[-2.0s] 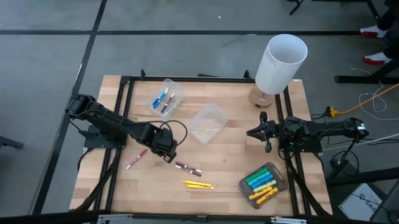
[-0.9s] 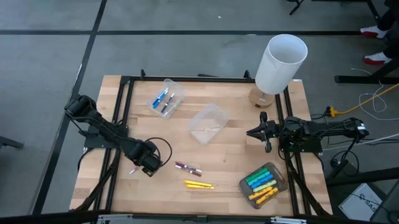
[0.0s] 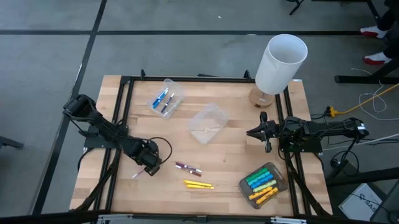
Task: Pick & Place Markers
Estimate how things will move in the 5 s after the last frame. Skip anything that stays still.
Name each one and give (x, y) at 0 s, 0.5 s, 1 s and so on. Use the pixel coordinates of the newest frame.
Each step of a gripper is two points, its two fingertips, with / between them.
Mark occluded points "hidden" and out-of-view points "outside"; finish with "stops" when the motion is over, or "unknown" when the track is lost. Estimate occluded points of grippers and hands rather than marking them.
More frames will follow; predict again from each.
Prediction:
pink marker: (143, 168) (142, 166) (141, 166) (142, 166) (143, 165) (145, 164) (154, 151) (163, 133) (167, 114) (166, 103) (164, 99)
robot's left gripper: (144, 161)/(150, 167) (143, 161)/(148, 166) (144, 162)/(146, 164) (144, 163)/(145, 164) (144, 164)/(145, 165) (148, 160)/(149, 161) (157, 148)/(158, 149) (167, 130)/(168, 131) (171, 112)/(171, 113) (167, 95)/(168, 96) (164, 87)/(165, 88)

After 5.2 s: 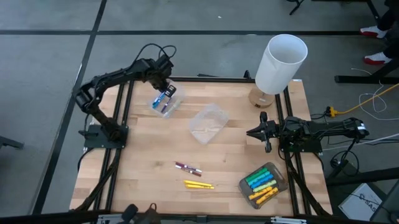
pink marker: (163, 98) (165, 101) (168, 103) (171, 106) (173, 107) (173, 107) hidden (173, 107) stops
robot's left gripper: (164, 89)/(165, 90) (167, 93)/(168, 94) (167, 92)/(169, 94) (168, 94)/(169, 95) (169, 95)/(169, 95) (176, 97)/(176, 97) (181, 116)/(182, 116) (181, 135)/(181, 135) (184, 149)/(184, 150) (185, 154)/(184, 158) (186, 156)/(184, 164)

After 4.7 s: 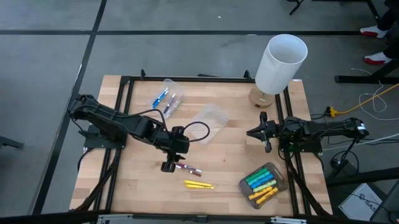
robot's left gripper: (186, 153)/(184, 159) (188, 156)/(185, 164) (187, 159)/(185, 167) (187, 159)/(185, 167) (189, 159)/(186, 167) (189, 159)/(186, 167) (190, 160)/(187, 167) (189, 161)/(186, 169) (186, 161)/(183, 169) stops

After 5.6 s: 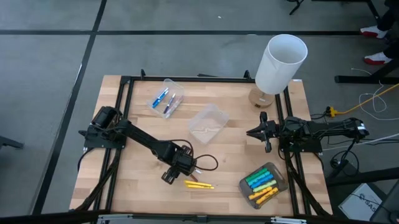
robot's left gripper: (184, 165)/(180, 172) (186, 167)/(181, 174) (184, 167)/(179, 174) (182, 170)/(180, 172) (181, 172)/(181, 172) (182, 172)/(181, 172) (184, 171)/(182, 174) (187, 174)/(185, 177) stops

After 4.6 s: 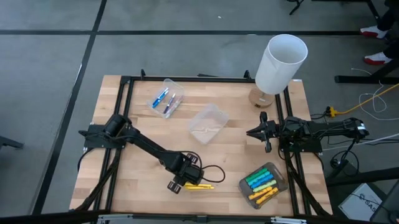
robot's left gripper: (188, 174)/(185, 180) (189, 174)/(185, 180) (190, 175)/(187, 180) (190, 175)/(186, 180) (188, 177)/(187, 178) (187, 177)/(187, 178) (187, 177)/(187, 178) (185, 174)/(185, 175) (189, 166)/(188, 167) (186, 155)/(185, 156) (184, 135)/(184, 136)

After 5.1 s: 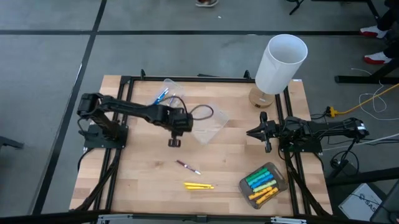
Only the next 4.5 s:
robot's left gripper: (183, 131)/(183, 132) (181, 112)/(181, 113) (175, 96)/(175, 97) (168, 88)/(169, 89) (169, 92)/(170, 92) (168, 92)/(169, 93) (166, 91)/(169, 93) (170, 94)/(173, 98) (180, 114)/(180, 119) (183, 132)/(182, 137)

